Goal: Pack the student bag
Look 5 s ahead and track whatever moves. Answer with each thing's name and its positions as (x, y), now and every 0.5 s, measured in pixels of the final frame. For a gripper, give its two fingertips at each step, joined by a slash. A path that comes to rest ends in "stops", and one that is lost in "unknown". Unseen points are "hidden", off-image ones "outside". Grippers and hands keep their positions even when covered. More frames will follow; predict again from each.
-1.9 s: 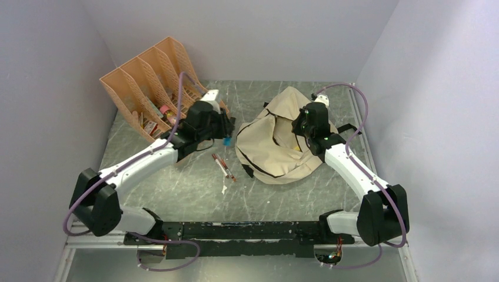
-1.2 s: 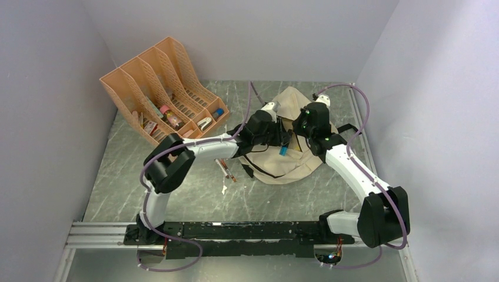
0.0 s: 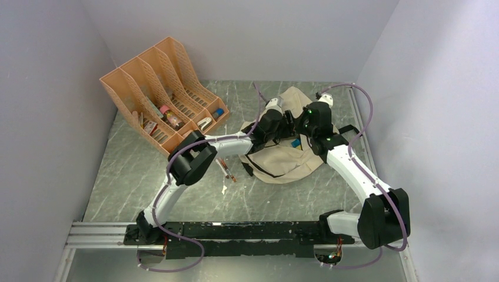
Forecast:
white marker with brown cap: (221, 165) (221, 165) (221, 165) (221, 165) (221, 165) (219, 165) (218, 166) (217, 166) (215, 165) (216, 160) (217, 154)
robot's left gripper: (291, 129)/(302, 127) (274, 135)/(283, 134) (224, 153)/(235, 151) (211, 163)/(222, 161) (212, 165)/(221, 163) (217, 163)/(220, 163) (215, 159)/(215, 159) (210, 159)/(218, 158) (210, 165)/(217, 165) (216, 164)/(218, 164) (216, 156)/(216, 156)

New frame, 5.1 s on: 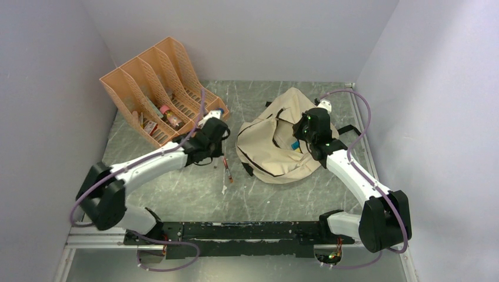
white marker with brown cap: (217, 153) (251, 140) (283, 145) hidden hidden hidden hidden hidden hidden hidden hidden
thin red pen: (228, 169) (228, 169) (228, 169) (228, 169) (228, 169) (228, 169) (228, 169) (227, 169) (225, 170) (224, 169) (232, 156)
robot's left gripper: (218, 150)/(218, 150) (254, 140)/(255, 140) (287, 145)/(288, 145) (299, 132)/(299, 132) (296, 133)/(304, 133) (265, 145)/(272, 147) (217, 161)/(227, 161) (217, 163)/(229, 163) (219, 166)/(228, 166) (223, 166)/(224, 166) (227, 152)/(228, 152)

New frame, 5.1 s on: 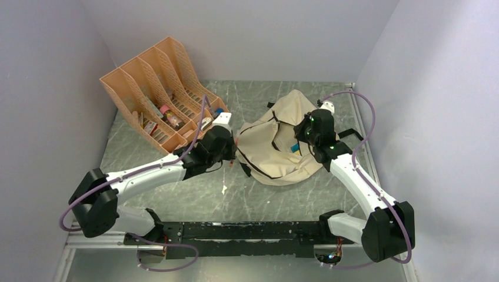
beige backpack: (285, 140) (285, 140) (285, 140) (285, 141) (285, 141) (285, 142) (286, 143) (286, 143) (287, 142) (291, 137) (296, 122)
thin red pen: (234, 152) (264, 148) (291, 140) hidden hidden hidden hidden hidden hidden hidden hidden
robot's left gripper: (235, 147)/(236, 147) (271, 146)/(272, 146) (295, 135)/(296, 135) (300, 137)/(306, 137) (277, 143)/(285, 143) (242, 149)/(250, 150) (225, 156)/(240, 156) (235, 154)/(251, 150) (247, 155)/(255, 153) (271, 123)/(272, 123) (295, 97)/(295, 97)
robot's right gripper: (295, 128)/(296, 128) (295, 128)/(295, 128) (294, 129)/(294, 129) (298, 127)/(298, 127) (297, 129)/(297, 129) (291, 129)/(302, 131) (287, 132)/(304, 131) (295, 133)/(305, 132) (299, 130)/(300, 130) (306, 118)/(306, 118) (314, 108)/(314, 108)

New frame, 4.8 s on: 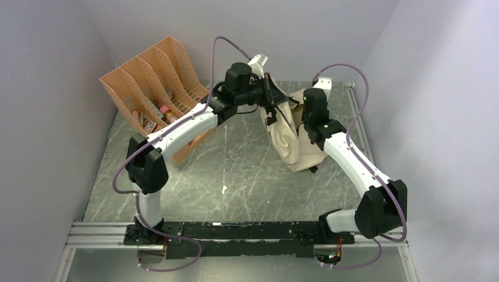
beige backpack: (296, 128) (295, 111) (279, 108) (268, 140) (264, 153) stops
black marker with blue cap: hidden (297, 105) (286, 108) (278, 138) (269, 156) hidden hidden hidden hidden hidden hidden
robot's left gripper: (288, 99)/(288, 99) (293, 92)/(294, 92) (257, 78)/(258, 78) (242, 148)/(242, 148) (228, 168)/(228, 168) (218, 171)/(227, 170) (212, 161)/(219, 160) (218, 158)/(226, 157) (224, 134)/(231, 133) (221, 144)/(228, 143) (220, 146)/(226, 146)
robot's right gripper: (312, 109)/(313, 109) (314, 87)/(314, 87) (298, 71)/(298, 71) (287, 112)/(287, 111) (255, 142)/(266, 138) (256, 124)/(263, 123) (257, 134)/(257, 134) (253, 142)/(254, 142) (250, 123)/(258, 122) (240, 124)/(249, 119) (241, 134)/(244, 122)

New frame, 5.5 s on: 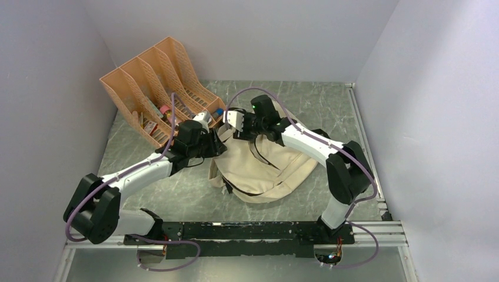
robot's left gripper: (219, 148)/(226, 147) (219, 149)/(225, 149) (219, 150)/(225, 149) (218, 150)/(224, 149) (230, 124)/(239, 124) (238, 125)/(245, 126) (239, 126)/(246, 130) (243, 127)/(249, 133) (249, 133)/(249, 133) (245, 132)/(246, 132) (240, 130)/(240, 130)
robot's right gripper: (238, 134)/(239, 122) (237, 135)/(238, 123) (238, 132)/(238, 124) (239, 123)/(239, 123) (249, 127)/(249, 126) (257, 128)/(257, 128) (258, 124)/(258, 124) (257, 125)/(257, 125) (257, 127)/(257, 127) (261, 133)/(261, 133) (263, 141)/(267, 142)

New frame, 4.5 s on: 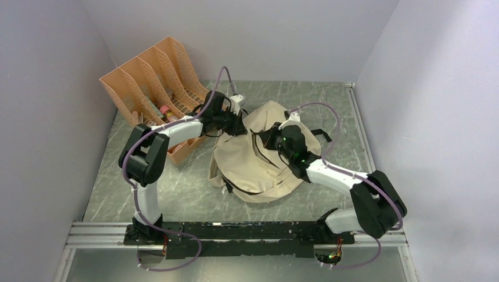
robot's left gripper: (246, 132)/(246, 132) (240, 130)/(240, 130) (240, 130)/(240, 130) (240, 130)/(240, 131) (240, 130)/(240, 131) (240, 130)/(240, 130) (239, 130)/(240, 131) (239, 131)/(240, 132) (239, 132)/(239, 132) (235, 128)/(239, 130) (210, 100)/(228, 106)
robot's right gripper: (261, 133)/(261, 133) (263, 141)/(267, 142) (249, 128)/(258, 131) (246, 123)/(255, 125) (246, 124)/(249, 125) (250, 126)/(250, 126) (252, 138)/(252, 138) (269, 153)/(269, 153) (281, 166)/(281, 166) (284, 164)/(289, 167) (286, 136)/(302, 140)

